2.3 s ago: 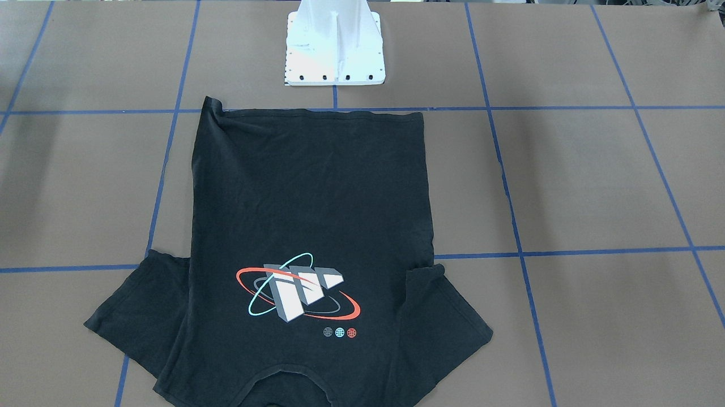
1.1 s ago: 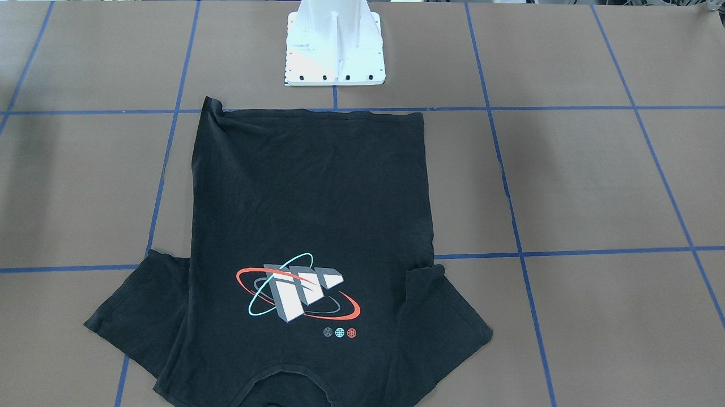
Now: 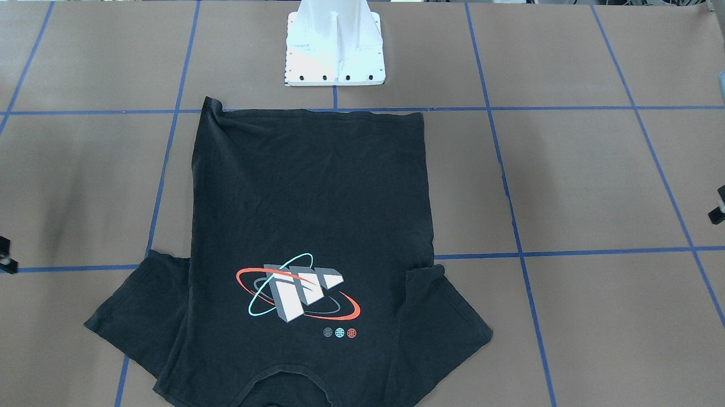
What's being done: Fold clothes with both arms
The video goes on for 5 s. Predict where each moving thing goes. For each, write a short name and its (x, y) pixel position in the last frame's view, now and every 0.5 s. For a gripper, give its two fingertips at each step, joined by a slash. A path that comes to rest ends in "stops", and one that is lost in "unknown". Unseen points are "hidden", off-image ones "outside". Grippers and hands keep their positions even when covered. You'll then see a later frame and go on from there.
robot's left gripper: outside/(712, 221) outside/(692, 245) (716, 268)/(675, 256) stops
robot's right gripper: (16, 269)/outside (89, 303)/(39, 316) (105, 317)/(58, 329) (106, 318)/(65, 329) (109, 317)/(73, 326) (106, 318)/(84, 323) (105, 318)/(86, 323) (104, 318)/(84, 322) (96, 320)/(95, 321) (106, 320)/(106, 320) (162, 317)/(162, 318)

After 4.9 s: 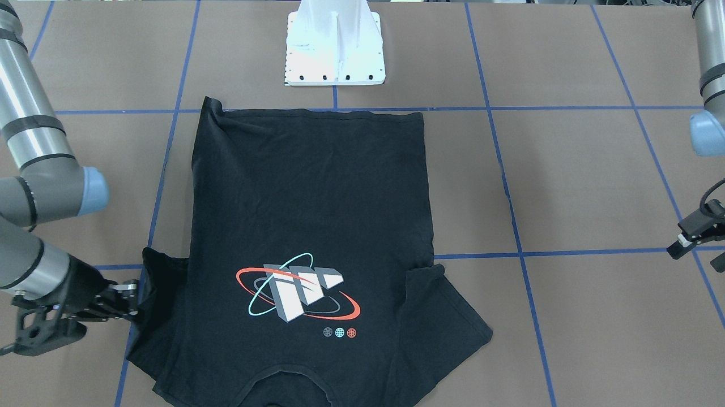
robot's left gripper: (713, 268)/(672, 255) (714, 267)/(673, 255) (714, 268)/(673, 256) (711, 270)/(671, 258) (648, 289)/(607, 279) (560, 307)/(521, 301) (520, 330)/(483, 327) (512, 339)/(478, 339) (501, 339)/(472, 339) (496, 338)/(469, 337) (493, 338)/(471, 338)
robot's right gripper: (142, 317)/(141, 317) (221, 327)/(221, 328) (249, 338)/(246, 338) (256, 338)/(222, 346) (242, 327)/(194, 336) (231, 291)/(185, 299) (228, 283)/(183, 289) (228, 284)/(183, 290) (227, 285)/(182, 292) stops

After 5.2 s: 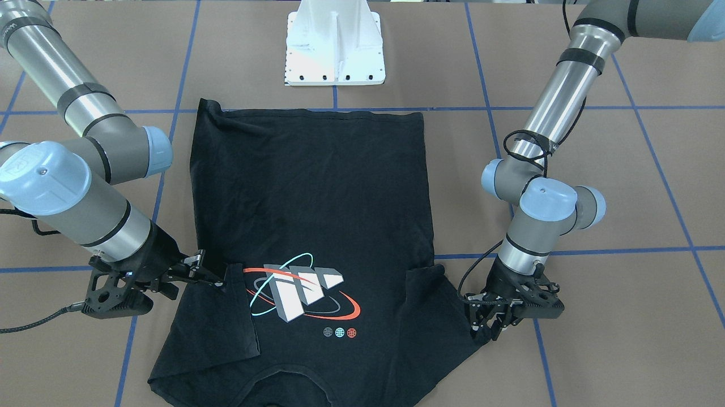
robot's left gripper: (491, 338)/(472, 338) (482, 338)/(479, 338) (468, 336)/(467, 336) (426, 311)/(424, 311) (365, 310)/(364, 310) (339, 310)/(338, 310) (328, 304)/(327, 304) (342, 303)/(315, 301) (369, 276)/(328, 269) (417, 210)/(380, 200) (453, 155)/(419, 142)
robot's right gripper: (224, 289)/(179, 295) (223, 289)/(179, 295) (223, 290)/(178, 295) (222, 290)/(178, 295) (214, 291)/(169, 297) (182, 291)/(138, 297) (176, 291)/(132, 297) (178, 289)/(134, 296) (183, 260)/(142, 267) (181, 208)/(146, 212) (190, 145)/(157, 148)

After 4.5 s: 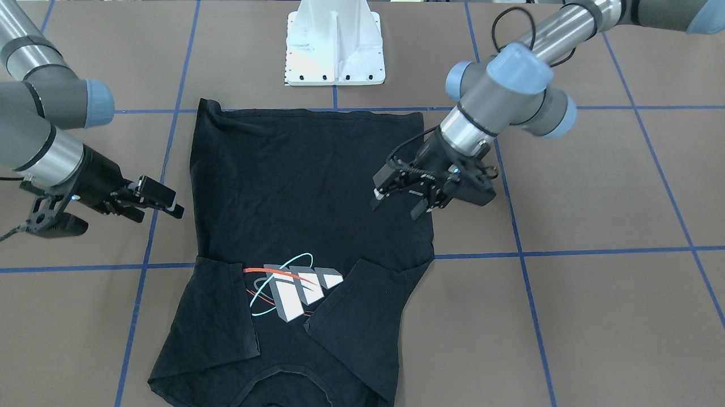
robot's left gripper: (412, 216)/(375, 206) (452, 159)/(418, 145) (453, 144)/(420, 130) stops
robot's right gripper: (181, 214)/(145, 218) (188, 150)/(155, 153) (218, 119)/(186, 121) (228, 104)/(196, 105) (218, 101)/(186, 101) (218, 101)/(188, 101) (217, 102)/(193, 102) (216, 103)/(195, 103) (216, 103)/(195, 102) stops

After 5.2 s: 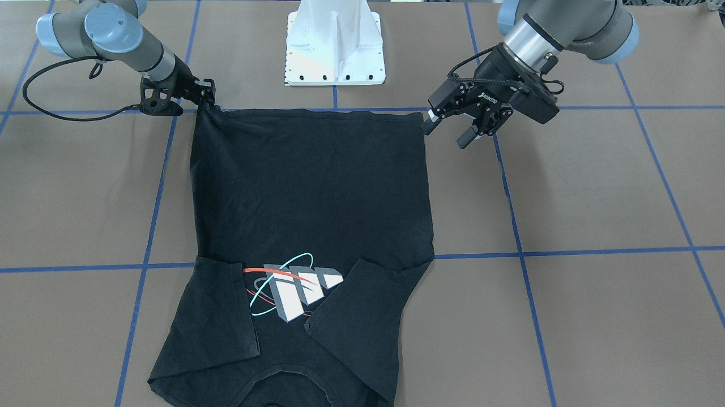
robot's left gripper: (458, 146)/(425, 133) (457, 146)/(424, 132) (457, 146)/(425, 133) (458, 146)/(425, 133) (455, 147)/(423, 135) (443, 128)/(415, 120) (434, 113)/(407, 110) (432, 117)/(405, 116) (428, 120)/(404, 120) (425, 117)/(401, 116) (423, 117)/(401, 116)

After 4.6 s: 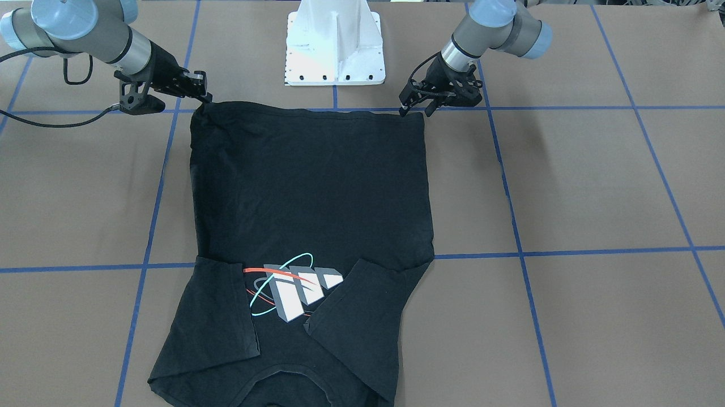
black printed T-shirt: (301, 261) (301, 261) (301, 261) (301, 261) (301, 261) (302, 256) (308, 223) (314, 190) (319, 164) (321, 162) (322, 173)
robot's left gripper: (425, 116)/(401, 116) (422, 117)/(401, 116) (418, 117)/(400, 117) (410, 118)/(396, 118) (409, 119)/(399, 119) (402, 111)/(401, 111) (400, 85)/(399, 85) (408, 44)/(407, 44) (407, 12)/(406, 12) (410, 10)/(409, 10) (427, 51)/(426, 51)
robot's right gripper: (211, 100)/(210, 100) (211, 100)/(210, 101) (210, 101)/(209, 101) (209, 100)/(207, 101) (208, 101)/(207, 101) (208, 99)/(206, 99) (206, 82)/(205, 82) (188, 53)/(187, 53) (181, 28)/(180, 28) (185, 25)/(184, 25) (190, 52)/(189, 52)

